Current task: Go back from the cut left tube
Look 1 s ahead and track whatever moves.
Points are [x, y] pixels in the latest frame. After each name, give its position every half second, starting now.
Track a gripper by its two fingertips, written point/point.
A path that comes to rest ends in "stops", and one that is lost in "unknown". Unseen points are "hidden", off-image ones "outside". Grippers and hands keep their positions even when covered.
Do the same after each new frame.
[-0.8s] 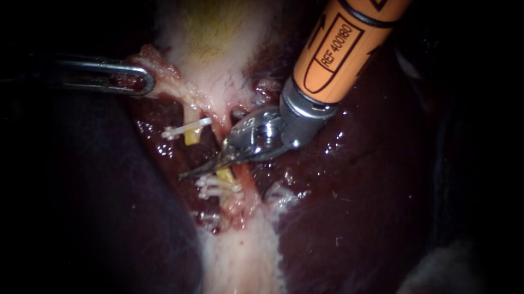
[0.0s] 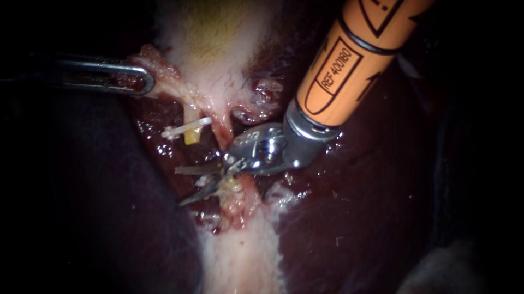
right gripper: [175, 170]/[179, 205] [252, 163]/[255, 212] [317, 146]/[323, 194]

